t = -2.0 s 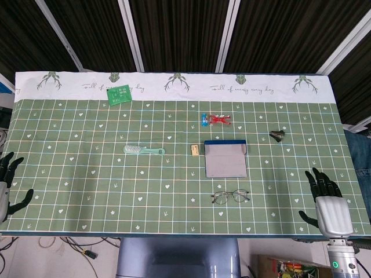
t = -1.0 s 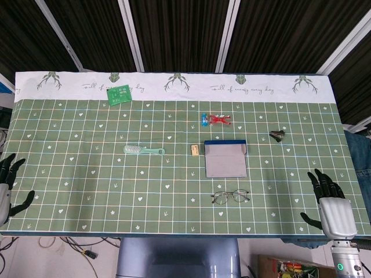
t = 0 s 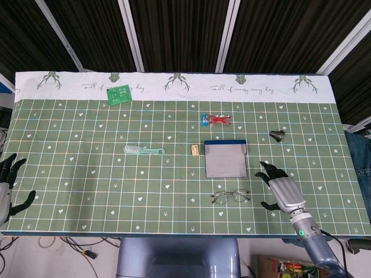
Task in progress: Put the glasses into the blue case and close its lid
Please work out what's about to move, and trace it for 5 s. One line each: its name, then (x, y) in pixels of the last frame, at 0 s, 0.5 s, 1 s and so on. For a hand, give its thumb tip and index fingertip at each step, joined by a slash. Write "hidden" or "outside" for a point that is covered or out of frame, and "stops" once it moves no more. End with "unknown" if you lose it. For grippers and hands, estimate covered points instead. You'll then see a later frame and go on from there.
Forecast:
thin-framed glasses: (230, 197) (230, 197) (230, 197) (230, 197) (230, 197) (230, 197) (230, 196) (229, 196) (228, 195) (226, 190) (225, 175)
right robot hand: (261, 203)/(256, 175) (240, 199)/(235, 182) (235, 200)/(231, 186) (233, 198)/(230, 187) (231, 196)/(230, 190) (228, 196)/(228, 192) (227, 195)/(227, 191) (227, 195)/(227, 191) (226, 194)/(226, 191) (225, 190)/(224, 187) (224, 176)/(223, 173)

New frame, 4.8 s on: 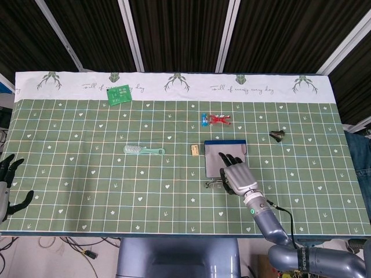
thin-framed glasses: (225, 182) (224, 163) (227, 155) (226, 152) stops
right robot hand: (224, 184)/(224, 181) (223, 164)/(223, 161) (226, 157)/(225, 153) (225, 154)/(224, 150) (222, 151)/(221, 147) (224, 151)/(223, 147) (225, 151)/(224, 145) (224, 151)/(222, 141) (230, 166)/(224, 140) (237, 180)/(231, 157) (232, 183)/(227, 161)

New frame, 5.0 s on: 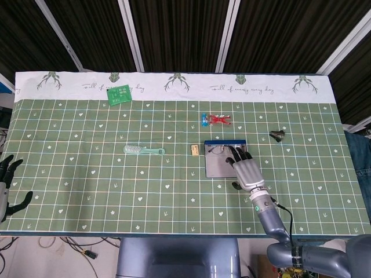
blue glasses case: (225, 159) (225, 159) (225, 159) (225, 159) (225, 158) (225, 157) (225, 151) (224, 147) (224, 145) (224, 145) (222, 150)
right robot hand: (232, 183)/(227, 161) (230, 182)/(225, 162) (228, 181)/(224, 162) (227, 180)/(224, 163) (227, 178)/(224, 164) (227, 176)/(224, 164) (225, 169)/(222, 158) (225, 162)/(223, 152) (226, 158)/(225, 151) (225, 159)/(224, 156) (223, 163)/(223, 160)

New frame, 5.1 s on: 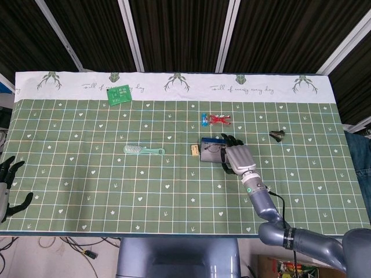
thin-framed glasses: (223, 149) (221, 159) hidden hidden hidden hidden hidden hidden hidden hidden hidden
blue glasses case: (221, 151) (220, 158) (219, 160) (219, 159) (220, 158) stops
right robot hand: (223, 164)/(223, 160) (224, 169)/(224, 164) (223, 164)/(222, 157) (223, 159)/(221, 151) (224, 158)/(215, 136) (227, 164)/(218, 136) (229, 167)/(221, 142) (229, 166)/(223, 147) (232, 168)/(226, 147) (246, 178)/(238, 143) (270, 195)/(267, 156)

